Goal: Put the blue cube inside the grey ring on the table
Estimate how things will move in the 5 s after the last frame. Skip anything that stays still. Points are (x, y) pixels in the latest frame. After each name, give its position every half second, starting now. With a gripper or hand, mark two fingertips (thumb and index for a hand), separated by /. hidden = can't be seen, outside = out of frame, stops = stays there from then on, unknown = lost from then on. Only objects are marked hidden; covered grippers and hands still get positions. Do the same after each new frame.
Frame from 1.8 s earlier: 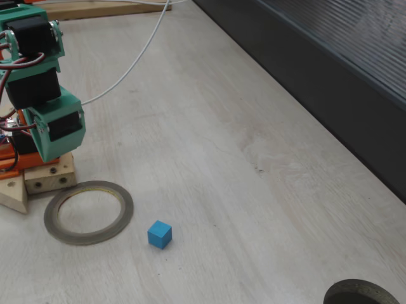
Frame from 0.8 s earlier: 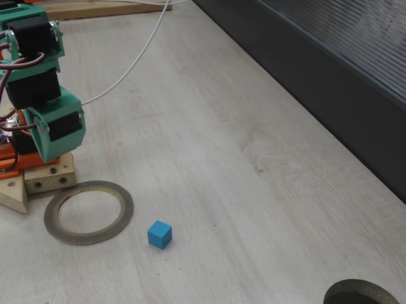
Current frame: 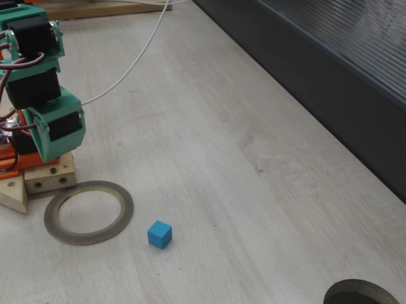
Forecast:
hand on the right: outside outside outside outside (72, 1)/(74, 8) (75, 4)/(76, 14) stops
gripper: (60, 172)/(60, 172) (60, 172)/(60, 172) (73, 169)/(73, 169) (91, 172)/(90, 172) (118, 193)/(118, 194) (140, 216)/(140, 217) (161, 240)/(161, 240) (170, 247)/(169, 247) (156, 236)/(156, 236) (153, 233)/(153, 234) (153, 233)/(153, 234)

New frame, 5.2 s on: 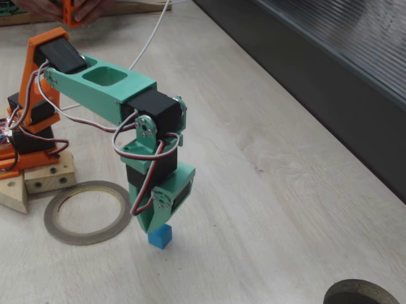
hand on the left: (62, 4)/(63, 15) (61, 9)/(65, 20) (61, 14)/(67, 28) (64, 16)/(72, 31) (67, 18)/(78, 34) (70, 20)/(83, 37) (72, 22)/(85, 39) (72, 22)/(86, 38) (72, 20)/(85, 37) (71, 19)/(85, 36) (74, 15)/(81, 29)
hand on the right: (75, 4)/(77, 18) (74, 8)/(77, 24) (77, 17)/(80, 31) (79, 18)/(81, 33) (80, 18)/(83, 33) (82, 19)/(86, 34) (85, 20)/(89, 35) (84, 14)/(89, 34) (81, 5)/(87, 31) (80, 3)/(85, 29) (80, 2)/(85, 20)
gripper: (153, 233)/(153, 234) (142, 224)/(112, 252) (135, 220)/(96, 256) (133, 223)/(94, 258) (133, 223)/(94, 258) (137, 229)/(111, 253) (148, 240)/(124, 263) (150, 242)/(126, 266) (150, 242)/(126, 266) (150, 242)/(134, 257) (151, 242)/(141, 252)

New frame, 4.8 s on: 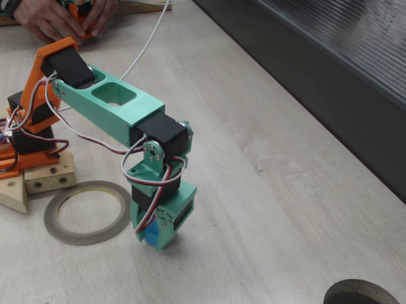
blue cube: (156, 234) (158, 227) (158, 198) (158, 196) (142, 185) (116, 181) (89, 179) (86, 185) (84, 190) (87, 193) (87, 193)
hand on the left: (71, 19)/(84, 35) (78, 9)/(75, 20) outside outside outside outside outside outside outside outside outside
hand on the right: (80, 3)/(84, 28) (80, 1)/(85, 8) outside outside outside outside outside outside (42, 3)/(45, 13) (41, 8)/(48, 18) (42, 11)/(49, 19)
gripper: (151, 242)/(141, 252) (152, 240)/(142, 250) (162, 220)/(152, 230) (162, 220)/(151, 230) (147, 210)/(137, 219) (124, 195)/(113, 204) (89, 192)/(76, 199) (74, 183)/(62, 190) (85, 204)/(73, 211) (87, 207)/(75, 214) (87, 207)/(75, 214)

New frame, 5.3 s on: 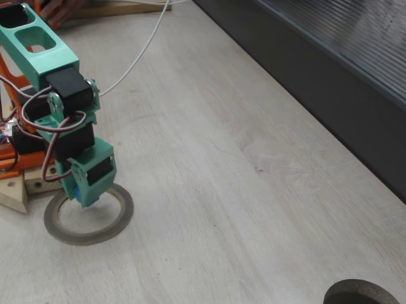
blue cube: (87, 193) (90, 199) (91, 204) stops
gripper: (86, 207)/(74, 213) (86, 206)/(74, 213) (85, 206)/(55, 224) (84, 203)/(53, 221) (73, 170)/(39, 187) (71, 168)/(45, 181) (72, 167)/(71, 167) (72, 166)/(72, 166) (64, 158)/(64, 158) stops

